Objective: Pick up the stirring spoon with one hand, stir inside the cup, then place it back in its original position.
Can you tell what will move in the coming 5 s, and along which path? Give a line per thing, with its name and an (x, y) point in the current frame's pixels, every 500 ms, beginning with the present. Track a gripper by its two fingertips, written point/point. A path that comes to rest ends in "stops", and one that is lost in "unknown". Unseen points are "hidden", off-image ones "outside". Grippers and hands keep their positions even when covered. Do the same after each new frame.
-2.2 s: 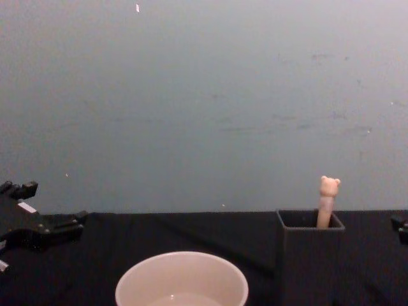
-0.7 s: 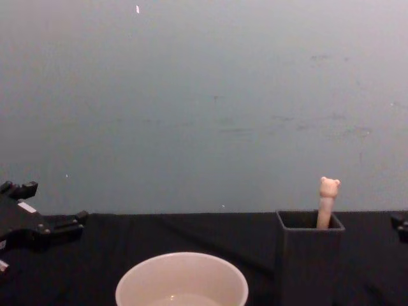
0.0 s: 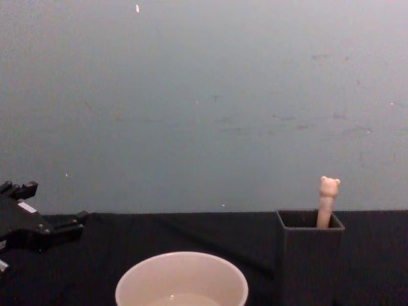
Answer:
robot's right gripper: outside (406, 218)/outside (364, 213)/(400, 194) (331, 210)/(366, 192) (313, 206)/(348, 189) (308, 203)/(344, 187) (309, 203)/(345, 187) (311, 202)/(342, 187) (319, 198)/(335, 190) (324, 196)/(332, 192) (324, 196)/(332, 193)

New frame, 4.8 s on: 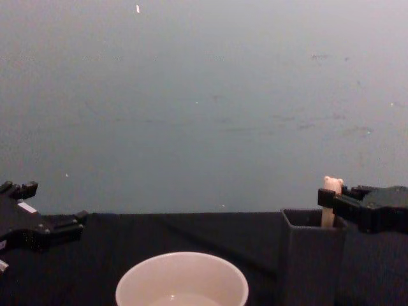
spoon with bear-topped handle: (324, 245) (326, 239) (331, 204) (304, 184) (277, 164) (250, 159) (224, 213) (206, 253) (185, 272) (183, 273) (198, 265)
robot's right gripper: (324, 196)/(333, 192) (327, 189)/(334, 186) (338, 148)/(346, 147) (344, 82)/(352, 83) (317, 69)/(325, 71) (257, 101)/(266, 101) (217, 157)/(227, 153) (204, 205)/(213, 198) (180, 226)/(189, 218) (153, 220)/(164, 213) (164, 197)/(174, 191)

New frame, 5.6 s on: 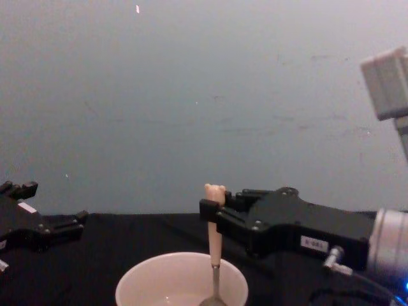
spoon with bear-topped handle: (215, 256) (196, 252) (177, 247) (199, 244) (211, 257) (183, 265) (166, 256) (186, 253) (205, 250) (220, 217) (235, 176)
robot's right gripper: (206, 207)/(215, 200) (181, 222)/(191, 214) (161, 203)/(172, 197) (195, 192)/(205, 187) (215, 206)/(224, 199) (172, 219)/(182, 212) (154, 196)/(164, 191) (194, 187)/(204, 182) (203, 200)/(213, 194) (203, 176)/(213, 173) (236, 125)/(246, 126)

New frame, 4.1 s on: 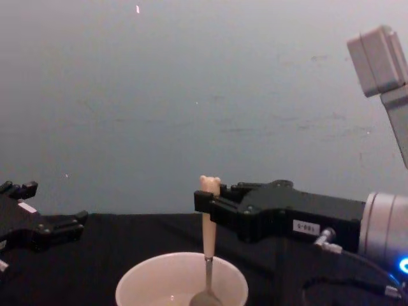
spoon with bear-topped handle: (208, 250) (223, 209) (238, 168) (295, 132) (319, 142) (319, 174) (316, 208) (315, 232) (316, 245) (316, 245) (320, 245)
robot's right gripper: (201, 199)/(211, 193) (206, 168)/(216, 165) (247, 112)/(257, 114) (314, 71)/(322, 75) (340, 85)/(348, 87) (329, 119)/(338, 120) (322, 156)/(331, 156) (320, 185)/(328, 185) (319, 196)/(328, 195) (319, 196)/(328, 195) (310, 195)/(332, 193)

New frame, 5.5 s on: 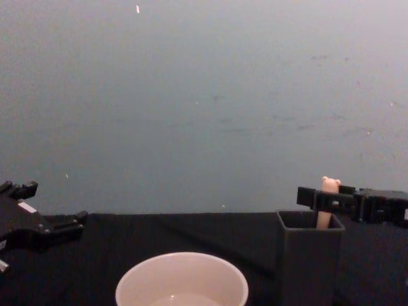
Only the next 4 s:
robot's right gripper: (303, 197)/(341, 193) (313, 173)/(354, 172) (368, 120)/outside (371, 214)/outside (374, 226)/outside stops

